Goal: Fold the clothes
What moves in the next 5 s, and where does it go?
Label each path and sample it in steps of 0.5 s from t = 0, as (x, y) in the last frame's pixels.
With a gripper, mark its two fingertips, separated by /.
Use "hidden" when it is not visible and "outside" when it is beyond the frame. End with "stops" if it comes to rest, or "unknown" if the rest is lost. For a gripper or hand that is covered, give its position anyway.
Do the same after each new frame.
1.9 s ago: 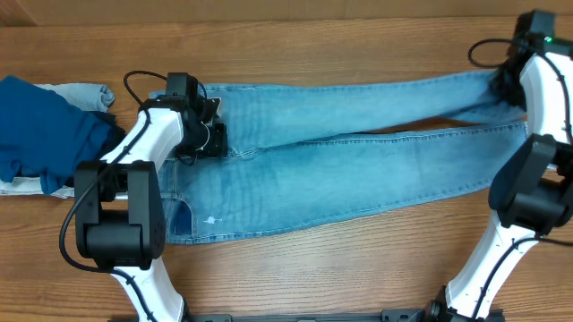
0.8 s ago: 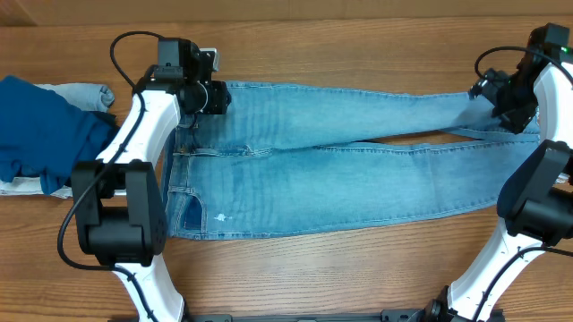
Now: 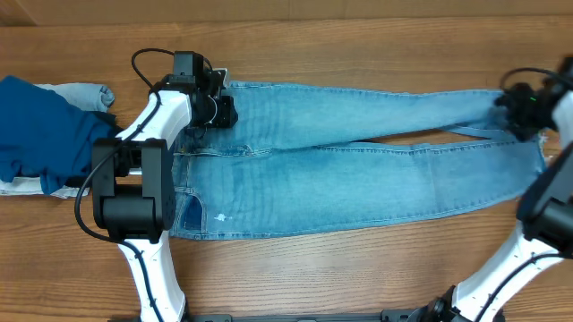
robot's left gripper: (229, 118)/(238, 118) (230, 118)/(241, 118) (230, 120)/(242, 119) (234, 122)/(245, 121) (222, 104)/(231, 104) (175, 136)/(209, 135) (225, 239)/(253, 229) (230, 240)/(253, 226) (243, 218)/(275, 236) (262, 214)/(279, 241) (264, 224)/(266, 229)
robot's right gripper: (495, 103)/(508, 126) (534, 114)/(547, 141) (527, 126)/(527, 126) outside (527, 89)/(544, 113) (518, 102)/(541, 141) (501, 157)/(518, 196) stops

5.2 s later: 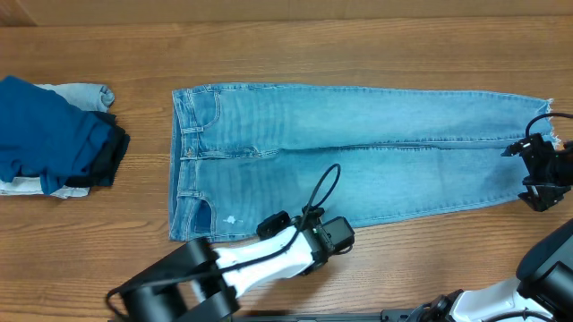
light blue jeans: (340, 157) (340, 157) (340, 157) (340, 157) (337, 158) (327, 158) (324, 150) (327, 136) (323, 134) (334, 136) (354, 137)
robot's left gripper: (264, 226)/(266, 231) (266, 220)/(270, 227) (267, 217)/(273, 227) (270, 224)/(281, 243) (262, 233)/(262, 233) (251, 225)/(251, 225) (243, 155)/(243, 155) (240, 115)/(241, 115) (235, 106)/(239, 108) (227, 105)/(231, 107) (225, 109)/(228, 111)
robot's right gripper: (503, 156)/(520, 195) (514, 173)/(512, 210) (500, 191)/(500, 196) (498, 193)/(498, 194) (494, 192)/(494, 192) (527, 192)/(527, 192) (525, 147)/(525, 147) (494, 98)/(495, 99) (495, 96)/(495, 96) (530, 114)/(530, 114) (510, 94)/(522, 117)

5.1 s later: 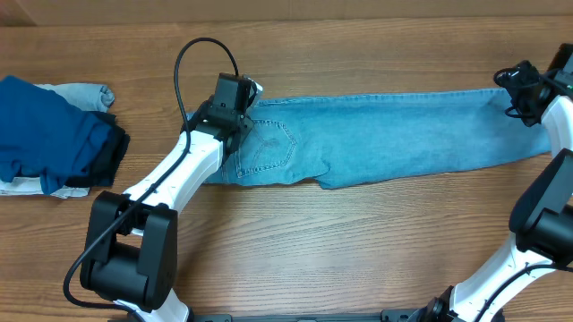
light blue jeans: (358, 138) (358, 138) (361, 140) (362, 142) (362, 142) (347, 142) stops
robot's left gripper: (224, 112)/(228, 114) (246, 126)/(258, 130) (227, 126)/(236, 128) (252, 125)/(263, 128) (240, 153)/(251, 156) (186, 138)/(195, 138) (261, 148)/(269, 151) (254, 154)/(260, 156) (252, 127)/(268, 133) (248, 132)/(268, 140) (247, 132)/(269, 139)
robot's right gripper: (507, 77)/(524, 106) (433, 110)/(450, 128) (418, 140)/(420, 141) (415, 134)/(419, 136) (358, 175)/(363, 176) (390, 184)/(392, 185) (383, 148)/(386, 149) (490, 135)/(493, 142) (528, 100)/(541, 123) (541, 95)/(565, 118) (535, 114)/(553, 129)

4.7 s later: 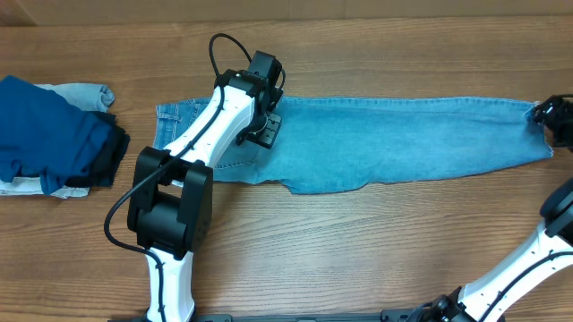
light blue jeans: (343, 141) (343, 141) (343, 141) (343, 141) (363, 132) (356, 133) (351, 133) (351, 133) (351, 133) (364, 130) (384, 123)
robot's left gripper: (248, 132)/(269, 140) (248, 130)/(270, 138) (248, 128)/(271, 136) (248, 128)/(271, 137) (248, 128)/(272, 136) (248, 127)/(272, 135) (248, 127)/(272, 135) (246, 126)/(270, 134) (247, 126)/(271, 134) (248, 127)/(272, 135) (245, 67)/(274, 76)
robot's right gripper: (536, 111)/(561, 131) (533, 116)/(549, 130) (543, 105)/(546, 107) (535, 125)/(544, 133) (571, 93)/(571, 93) (553, 97)/(553, 97) (535, 95)/(541, 104) (560, 105)/(567, 130) (552, 104)/(567, 124) (532, 117)/(533, 118) outside

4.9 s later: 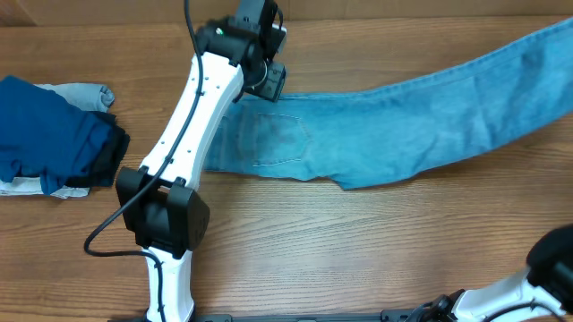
light blue jeans: (392, 122) (350, 128) (324, 139) (323, 140) (322, 140) (322, 142) (310, 142) (335, 131) (371, 117) (398, 112) (411, 119)
robot's left gripper: (249, 83)/(277, 91) (188, 17)/(229, 26) (169, 10)/(215, 20) (172, 12)/(217, 21) (222, 89)/(247, 94) (265, 176)/(276, 178) (237, 172)/(248, 171) (243, 140)/(255, 141) (243, 138)/(254, 139) (241, 143)/(253, 144) (268, 116)/(277, 117)
robot's right gripper: outside (405, 33)/(406, 33) (271, 107)/(272, 107) (252, 116)/(268, 115) (321, 111)/(345, 115) (369, 154)/(369, 154) (391, 128)/(413, 139) (372, 150)/(382, 156) (471, 100)/(471, 100) (394, 93)/(394, 93) (426, 100)/(426, 100)

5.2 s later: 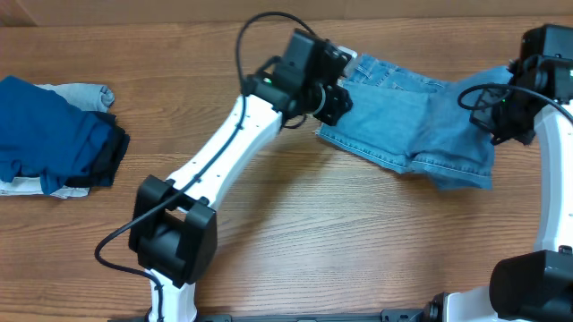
light blue jeans: (416, 122) (410, 118) (347, 73) (278, 123) (237, 132) (319, 156) (368, 151) (375, 149) (358, 154) (331, 158) (303, 159)
robot's left gripper: (333, 101)/(340, 104) (350, 108)/(353, 108) (248, 67)/(254, 68) (151, 58)/(157, 57) (125, 65)/(131, 64) (128, 65)/(135, 64) (248, 82)/(252, 82) (370, 160)/(370, 160) (366, 164)/(366, 164) (295, 131)/(300, 131) (234, 102)/(243, 100)
robot's right gripper: (480, 122)/(480, 122) (466, 115)/(467, 115) (332, 47)/(332, 47) (255, 80)/(255, 80) (247, 102)/(247, 102) (382, 106)/(382, 106) (449, 115)/(449, 115) (447, 124)/(447, 124) (366, 128)/(366, 128) (347, 123)/(347, 123) (282, 151)/(287, 151)

